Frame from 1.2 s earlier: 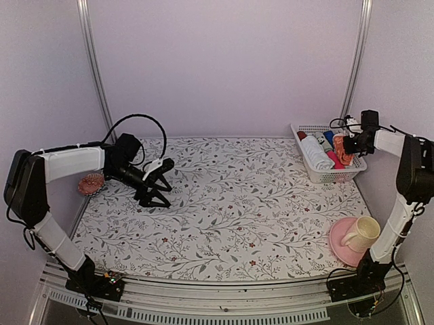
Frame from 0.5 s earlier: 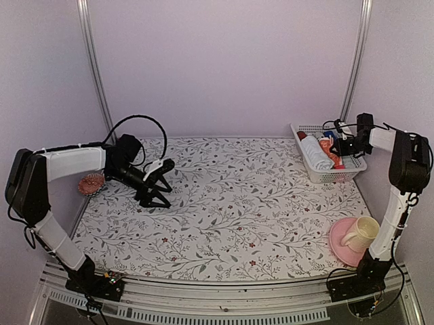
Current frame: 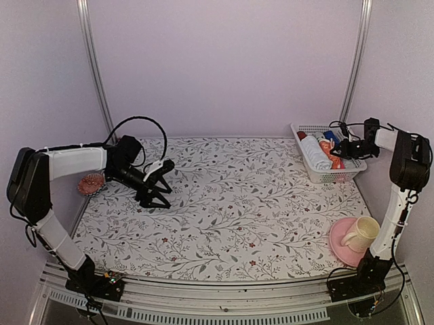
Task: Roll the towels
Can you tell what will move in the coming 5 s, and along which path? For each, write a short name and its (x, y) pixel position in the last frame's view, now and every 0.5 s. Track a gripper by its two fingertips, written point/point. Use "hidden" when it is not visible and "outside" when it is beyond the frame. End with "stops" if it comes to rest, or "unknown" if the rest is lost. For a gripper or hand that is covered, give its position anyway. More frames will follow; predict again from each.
robot's right gripper: (330, 152)/(331, 153) (332, 156)/(338, 157) (332, 151)/(342, 150) (328, 147)/(339, 145) (325, 154)/(334, 151) (325, 157)/(333, 155) (331, 156)/(336, 156) (334, 156)/(336, 156) (331, 155)/(332, 156) (331, 156)/(336, 158) (332, 147)/(349, 148)

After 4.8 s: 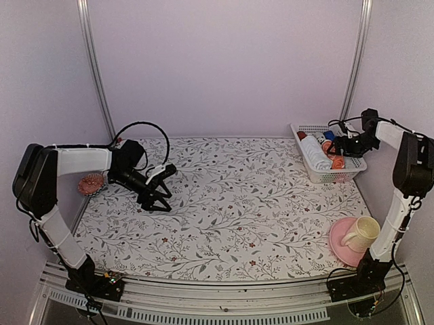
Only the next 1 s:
robot's left gripper: (171, 196)/(170, 209) (144, 164)/(151, 179) (106, 156)/(125, 173)
robot's right gripper: (328, 151)/(343, 154) (324, 137)/(344, 135) (312, 167)/(330, 160)

